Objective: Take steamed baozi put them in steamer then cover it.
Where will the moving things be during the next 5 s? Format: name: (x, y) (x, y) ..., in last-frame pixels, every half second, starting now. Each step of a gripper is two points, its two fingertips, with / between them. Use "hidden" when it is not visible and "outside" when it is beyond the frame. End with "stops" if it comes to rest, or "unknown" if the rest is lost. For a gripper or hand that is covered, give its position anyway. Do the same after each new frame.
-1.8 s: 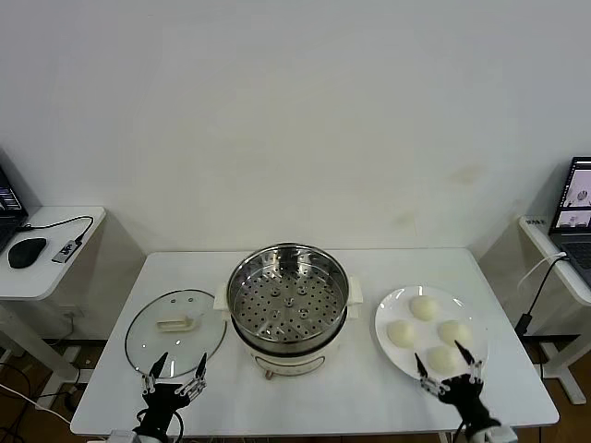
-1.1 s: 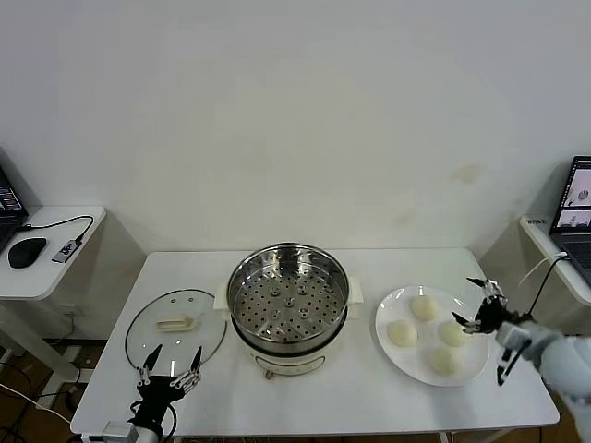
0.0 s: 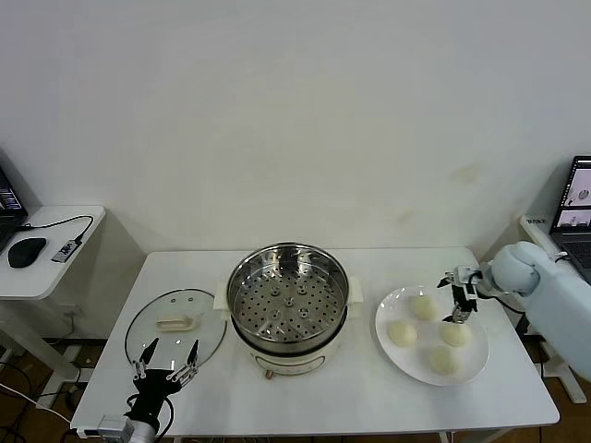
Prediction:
white baozi: (424, 307) (424, 307) (419, 299) (407, 278) (395, 258) (360, 239) (305, 250) (290, 261) (287, 266) (284, 269) (282, 270)
robot's left gripper: (159, 337)/(198, 339) (156, 335)/(195, 337) (155, 335)/(194, 336) (156, 335)/(195, 336) (157, 332)/(196, 333) (156, 333)/(194, 335) (153, 334)/(192, 335) (151, 331)/(190, 332) (147, 329)/(186, 330) (141, 324)/(181, 324) (146, 319)/(187, 320)
robot's right gripper: (435, 289)/(439, 321) (428, 290)/(431, 320) (425, 294)/(428, 319) (428, 289)/(430, 311) (409, 248)/(413, 272) (338, 225)/(348, 249) (288, 245)/(306, 264) (280, 258)/(302, 270) (272, 263)/(299, 274) (283, 243)/(311, 263) (362, 242)/(380, 275)

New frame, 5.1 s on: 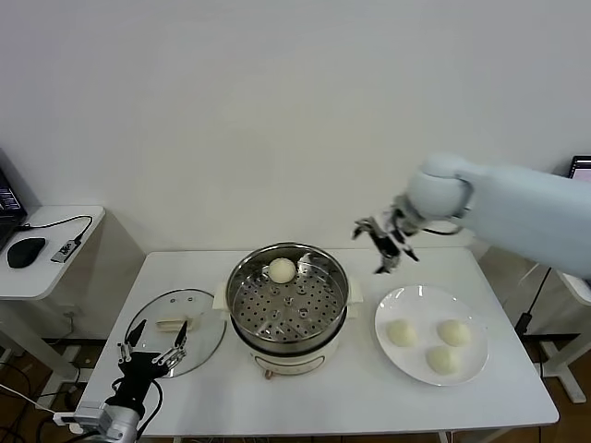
white baozi: (402, 333) (402, 333) (402, 333) (402, 333) (402, 325) (397, 299) (358, 261) (291, 262) (260, 287) (253, 295) (252, 296)
robot's left gripper: (147, 319)/(187, 320) (146, 319)/(186, 321) (143, 320)/(184, 322) (142, 321)/(182, 322) (141, 320)/(181, 321) (142, 317)/(182, 318) (138, 315)/(179, 316) (136, 314)/(177, 315) stops
robot's right gripper: (379, 247)/(394, 281) (413, 285)/(424, 319) (413, 308)/(422, 341) (402, 317)/(409, 347) (402, 323)/(406, 343) (404, 285)/(408, 305) (345, 239)/(348, 261) (285, 258)/(287, 280) (259, 282)/(261, 303) (256, 277)/(259, 308) (305, 255)/(312, 289)

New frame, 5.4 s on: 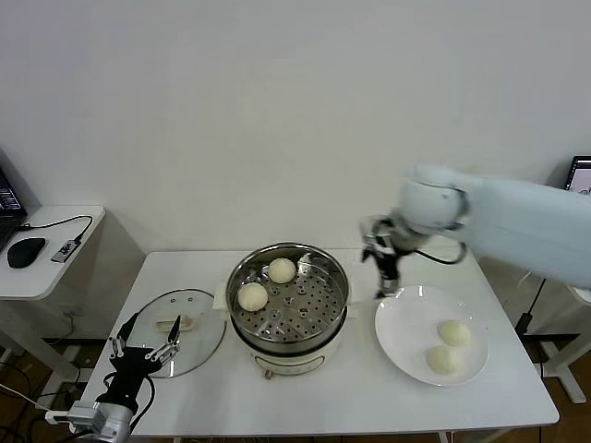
white baozi: (443, 360) (443, 360) (443, 360) (443, 360) (443, 358) (438, 344) (416, 280) (340, 261) (320, 281) (300, 301) (283, 317)
robot's right gripper: (382, 269)/(392, 305) (441, 316)/(452, 353) (450, 340)/(461, 376) (445, 344)/(455, 378) (441, 348)/(448, 374) (436, 328)/(442, 352) (408, 262)/(413, 286) (330, 255)/(341, 279) (287, 284)/(307, 302) (277, 305)/(300, 317) (271, 311)/(302, 323)

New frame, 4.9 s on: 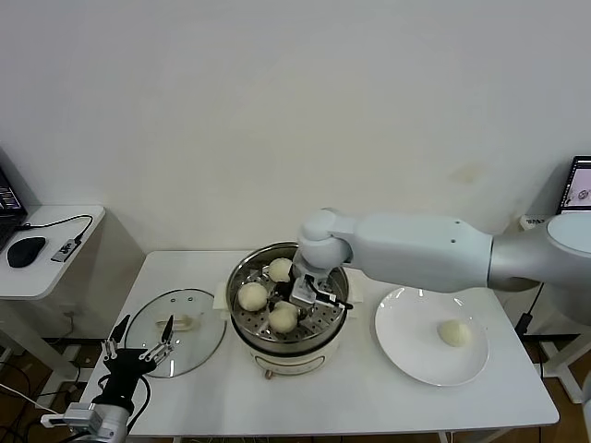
white baozi: (454, 333) (454, 333) (454, 333) (454, 333) (454, 333) (454, 333) (454, 332) (444, 308) (413, 272) (348, 265) (307, 277)
robot's left gripper: (130, 314)/(173, 314) (132, 313)/(174, 313) (135, 312)/(177, 314) stops
robot's right gripper: (272, 312)/(299, 323) (284, 287)/(317, 305) (365, 255)/(384, 288) (436, 283)/(447, 317) (463, 306)/(472, 340) (459, 315)/(466, 347) (459, 323)/(463, 345) (460, 312)/(463, 330) (415, 259)/(417, 279) (340, 253)/(340, 274) (312, 270)/(313, 290)

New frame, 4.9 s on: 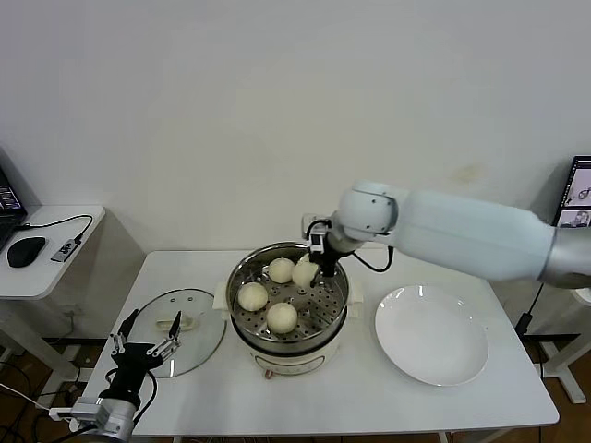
white baozi: (307, 274) (308, 285) (308, 289) stops
robot's left gripper: (138, 308)/(180, 310) (137, 307)/(179, 309) (137, 306)/(179, 308) (138, 308)/(180, 310) (141, 315)/(182, 316) (121, 319)/(165, 328) (138, 324)/(159, 346) (156, 310)/(166, 332) (165, 296)/(173, 318) (164, 289)/(171, 311) (166, 292)/(172, 307)
robot's right gripper: (313, 267)/(314, 287) (314, 278)/(314, 297) (317, 264)/(317, 297) (322, 247)/(315, 283) (340, 224)/(315, 255) (419, 254)/(381, 270) (511, 306)/(465, 306) (567, 334)/(514, 326) (582, 346)/(527, 335) (576, 350)/(522, 340) (564, 352)/(511, 343)

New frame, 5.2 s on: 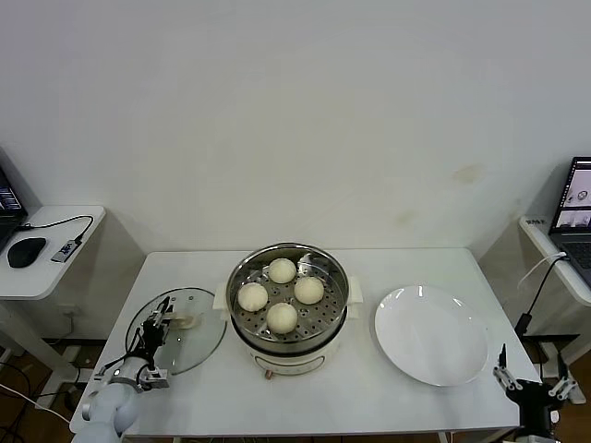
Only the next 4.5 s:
glass lid with cream handle: (176, 331) (165, 327) (147, 317) (143, 292) (203, 283) (256, 282) (281, 285) (288, 288) stops
robot's left gripper: (168, 294)/(172, 304) (169, 301)/(170, 302) (138, 286)/(139, 288) (129, 252)/(130, 255) (197, 242)/(198, 245) (253, 244)/(254, 246) (281, 244)/(281, 247) (287, 252)/(287, 254) (290, 253)/(290, 257) (282, 248)/(286, 268)
robot's right gripper: (559, 352)/(507, 343) (547, 351)/(497, 343) (528, 342)/(479, 339) (516, 341)/(469, 341) (510, 345)/(464, 344) (496, 346)/(452, 345) (491, 348)/(447, 348) (489, 347)/(445, 348) (486, 348)/(443, 348) (484, 348)/(441, 349)

